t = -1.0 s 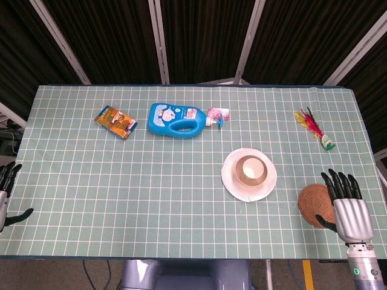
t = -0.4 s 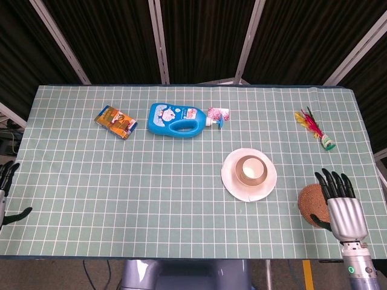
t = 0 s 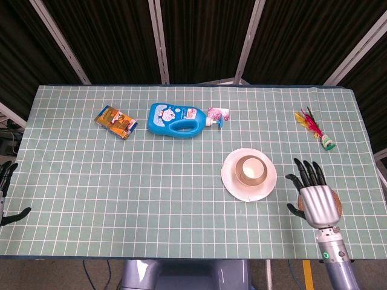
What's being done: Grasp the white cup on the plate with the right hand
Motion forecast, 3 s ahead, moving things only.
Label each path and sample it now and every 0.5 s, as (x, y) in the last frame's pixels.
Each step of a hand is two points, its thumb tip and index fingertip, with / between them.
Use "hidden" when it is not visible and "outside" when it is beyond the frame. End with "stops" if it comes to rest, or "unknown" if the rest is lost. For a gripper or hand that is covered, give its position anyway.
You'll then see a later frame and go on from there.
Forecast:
white cup: (253, 169) (253, 169) (253, 169) (251, 169) (279, 159) (311, 162) (306, 169)
right robot hand: (288, 205)/(286, 176) (256, 188)/(256, 172) (255, 182)/(255, 176) (252, 181)/(252, 177) (278, 171)/(279, 168) (309, 174)/(310, 171) (304, 179)/(305, 177)

